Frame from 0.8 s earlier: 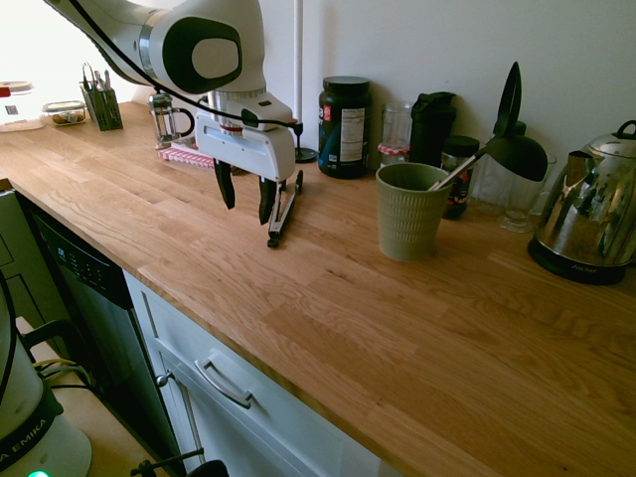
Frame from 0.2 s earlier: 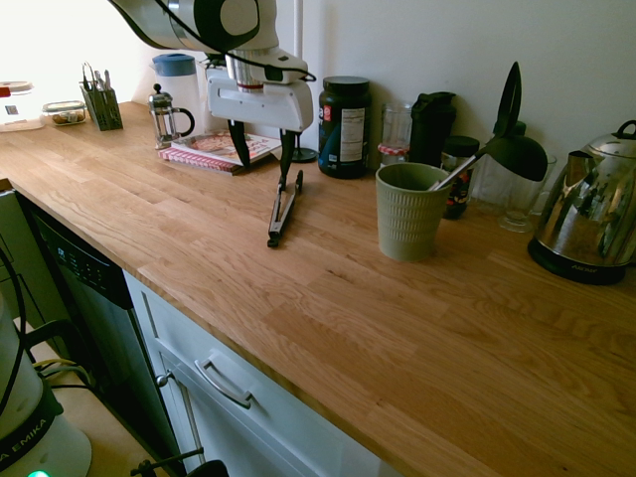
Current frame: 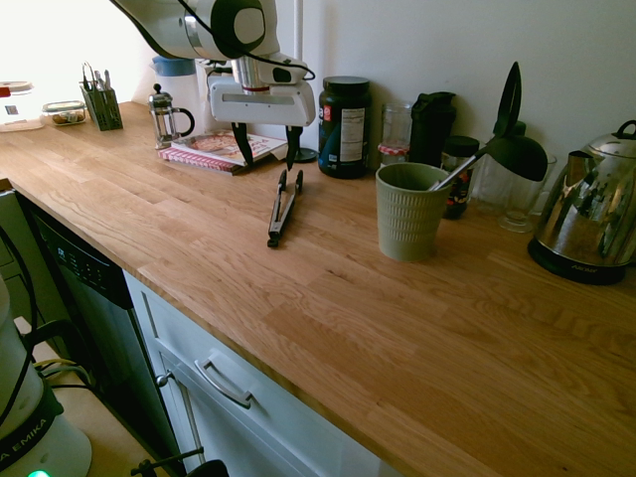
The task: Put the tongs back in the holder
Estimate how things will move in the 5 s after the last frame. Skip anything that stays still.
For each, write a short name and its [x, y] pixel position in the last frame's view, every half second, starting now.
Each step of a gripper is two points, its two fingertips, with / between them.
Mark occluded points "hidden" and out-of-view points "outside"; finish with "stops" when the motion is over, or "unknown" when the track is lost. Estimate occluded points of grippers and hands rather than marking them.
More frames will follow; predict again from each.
black and steel tongs: [284, 206] [284, 206] [285, 206] [285, 206] [286, 206] [287, 203] [295, 170] [313, 128] [340, 63] [414, 58] [408, 121]
gripper: [292, 168]/[256, 166] [296, 178]/[261, 179] [296, 192]/[262, 192] [296, 192]/[263, 193] [289, 195]/[272, 194] [284, 195]/[280, 195] [298, 156]/[298, 156] [304, 107]/[304, 107] [335, 21]/[335, 21] outside [401, 97]/[401, 97]

